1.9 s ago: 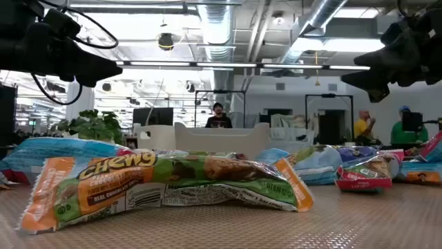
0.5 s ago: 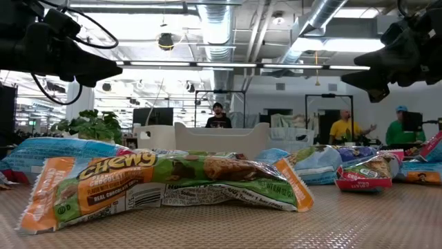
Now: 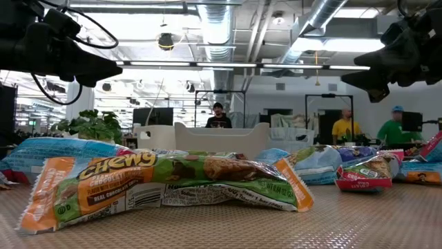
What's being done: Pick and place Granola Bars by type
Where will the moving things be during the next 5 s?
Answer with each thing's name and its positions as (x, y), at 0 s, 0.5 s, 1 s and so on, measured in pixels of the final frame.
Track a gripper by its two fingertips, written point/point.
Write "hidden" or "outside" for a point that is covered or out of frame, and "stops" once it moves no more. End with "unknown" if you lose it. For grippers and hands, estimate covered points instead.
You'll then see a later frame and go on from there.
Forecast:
blue granola bar with red ends: (199, 161) (199, 161) (199, 161) (199, 161) (199, 161) (199, 161) (199, 161) (199, 161) (200, 162) (218, 138) (240, 108)
robot's left gripper: (121, 71)/(116, 67) (122, 59)/(117, 51) (147, 70)/(144, 68) (176, 95)/(169, 100) (176, 129)/(164, 137) (202, 140)/(186, 146) (210, 156)/(195, 163) (204, 172)/(190, 179) (206, 171)/(192, 180) (202, 175)/(200, 177) (250, 130)/(249, 130)

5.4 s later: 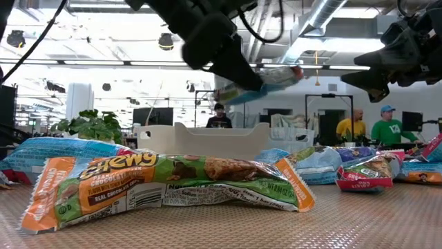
blue granola bar with red ends: (258, 84) (230, 106) (215, 122) (220, 123) hidden hidden hidden hidden hidden hidden hidden
blue granola bar with red ends: (66, 161) (66, 161) (66, 161) (66, 161) (66, 161) (66, 161) (66, 161) (68, 162) (70, 163) (70, 162) (94, 98)
robot's left gripper: (261, 88)/(261, 88) (226, 104)/(227, 105) (217, 125)/(218, 125) (219, 122)/(220, 123) (225, 118)/(226, 121) (220, 118)/(210, 124) (141, 122)/(112, 121) (77, 136)/(37, 137) (66, 184)/(17, 193) (54, 188)/(38, 192) (81, 109)/(73, 108)

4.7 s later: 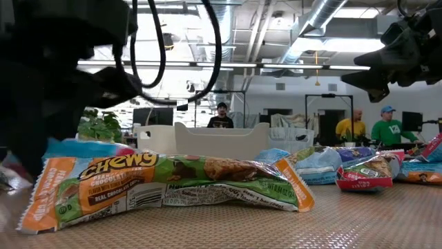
blue granola bar with red ends: (69, 160) (151, 65) (220, 48) (225, 93) (229, 117) hidden hidden hidden hidden hidden hidden
blue granola bar with purple ends: (144, 163) (144, 163) (144, 163) (144, 163) (144, 163) (144, 163) (144, 163) (144, 163) (144, 163) (149, 158) (155, 151)
robot's left gripper: (51, 175)/(44, 176) (149, 54)/(144, 52) (229, 56)/(229, 56) (220, 99)/(221, 99) (223, 123)/(224, 124) (230, 117)/(231, 119) (239, 103)/(235, 106) (166, 129)/(146, 132) (139, 134)/(116, 138) (142, 162)/(117, 170) (141, 173)/(126, 179)

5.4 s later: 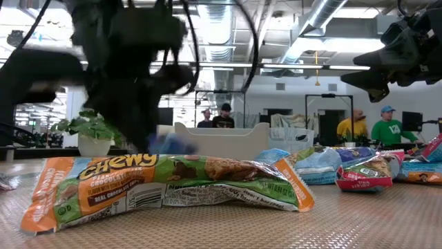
blue granola bar with purple ends: (159, 147) (169, 125) (180, 103) (183, 113) hidden hidden hidden hidden hidden hidden hidden
robot's left gripper: (152, 154)/(151, 155) (214, 74)/(214, 74) (196, 90)/(196, 91) (184, 115)/(185, 115) (176, 122)/(178, 124) (197, 111)/(199, 111) (213, 82)/(209, 77) (136, 36)/(104, 18) (187, 87)/(170, 81) (186, 123)/(166, 119) (167, 168)/(143, 172)

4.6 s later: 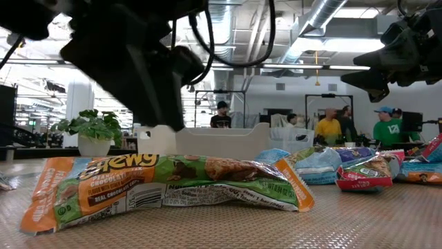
blue granola bar with orange ends: hidden hidden (166, 173) (174, 164) (227, 100) (271, 23) hidden (266, 11) (248, 41) (252, 69) (265, 93)
green and orange Chewy granola bar: (166, 187) (167, 187) (168, 187) (169, 188) (181, 189) (186, 190) stops
robot's left gripper: (181, 128)/(160, 124) (167, 168)/(143, 172) (159, 183)/(131, 188) (153, 183)/(144, 185) (203, 140)/(200, 140) (277, 11)/(276, 10) outside (265, 20)/(266, 20) (239, 55)/(239, 55) (249, 66)/(250, 66) (263, 96)/(264, 97)

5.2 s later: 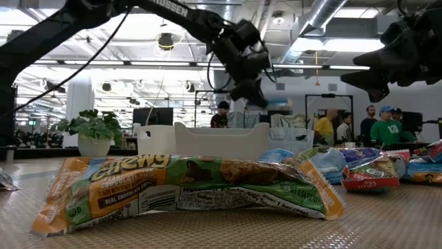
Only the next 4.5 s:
robot's left gripper: (264, 106)/(264, 106) (262, 114)/(262, 115) (261, 113)/(260, 116) (266, 106)/(266, 108) (275, 54)/(274, 54) (256, 28)/(255, 24) (185, 63)/(180, 57) (51, 112)/(33, 105) outside outside

